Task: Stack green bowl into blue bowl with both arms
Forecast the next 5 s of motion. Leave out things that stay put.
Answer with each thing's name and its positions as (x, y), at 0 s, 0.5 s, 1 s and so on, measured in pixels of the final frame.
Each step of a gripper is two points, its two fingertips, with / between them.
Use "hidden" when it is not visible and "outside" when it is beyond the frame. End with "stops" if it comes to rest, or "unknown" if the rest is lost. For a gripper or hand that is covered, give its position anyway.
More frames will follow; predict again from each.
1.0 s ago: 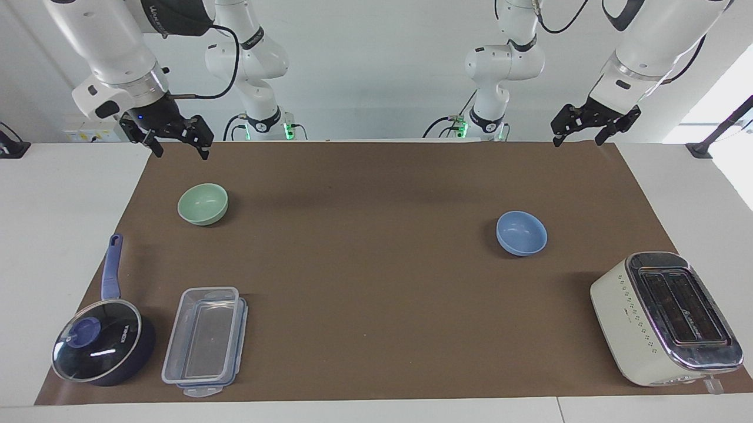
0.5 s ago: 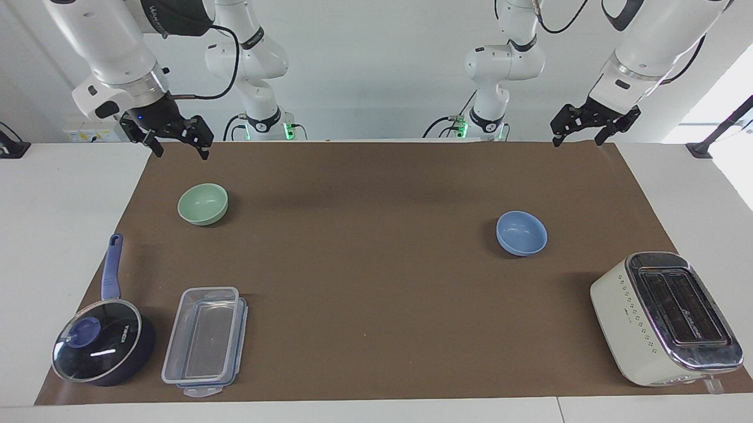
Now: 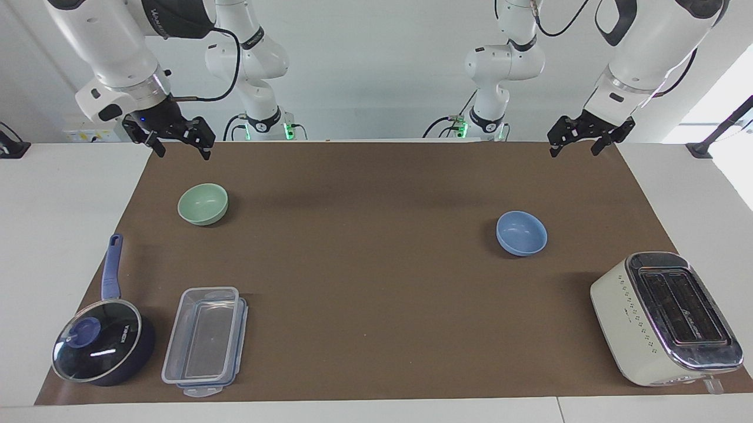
green bowl: (202, 204) (202, 204) (202, 204) (202, 204) (202, 204) (203, 204) (198, 201) (234, 192) (304, 187) (351, 190) (375, 201)
blue bowl: (521, 234) (521, 234) (521, 234) (521, 233) (519, 232) (512, 231) (430, 223) (374, 215) (377, 218) stops
robot's left gripper: (558, 152)/(597, 150) (545, 192)/(578, 190) (535, 225)/(565, 225) (536, 234)/(555, 234) (544, 235)/(545, 235) (527, 230)/(528, 230) (412, 220)/(414, 220) (398, 217)/(400, 217) (397, 222)/(414, 220) (461, 226)/(492, 220) (535, 208)/(568, 206)
robot's right gripper: (163, 153)/(205, 156) (163, 163)/(202, 166) (154, 178)/(188, 180) (155, 194)/(186, 197) (172, 202)/(195, 203) (182, 204)/(183, 204) (170, 199)/(171, 199) (216, 188)/(217, 188) (283, 183)/(284, 183) (329, 187)/(331, 187) (352, 207)/(353, 207)

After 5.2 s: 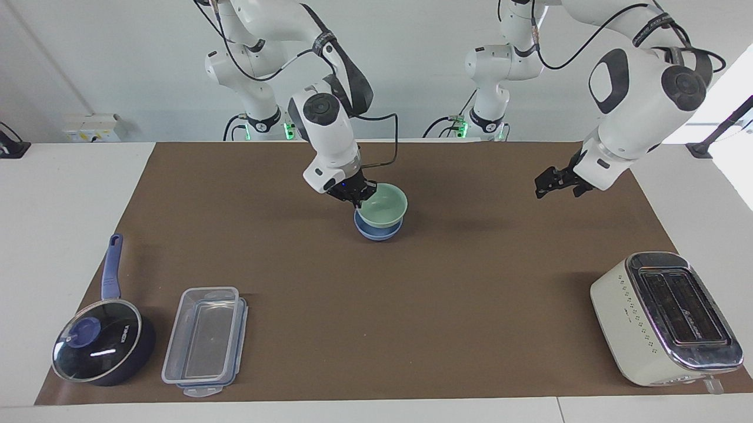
robot's left gripper: (544, 192)/(579, 190) (551, 153)/(590, 154) (551, 152)/(589, 153) (552, 153)/(590, 154) (557, 153)/(595, 153) stops
robot's right gripper: (357, 206)/(358, 206) (356, 213)/(357, 213) (354, 214)/(359, 213) (323, 200)/(353, 200) (252, 193)/(285, 197) (214, 193)/(248, 198) (204, 187)/(238, 193) (190, 176)/(227, 180) (178, 166)/(218, 171) stops

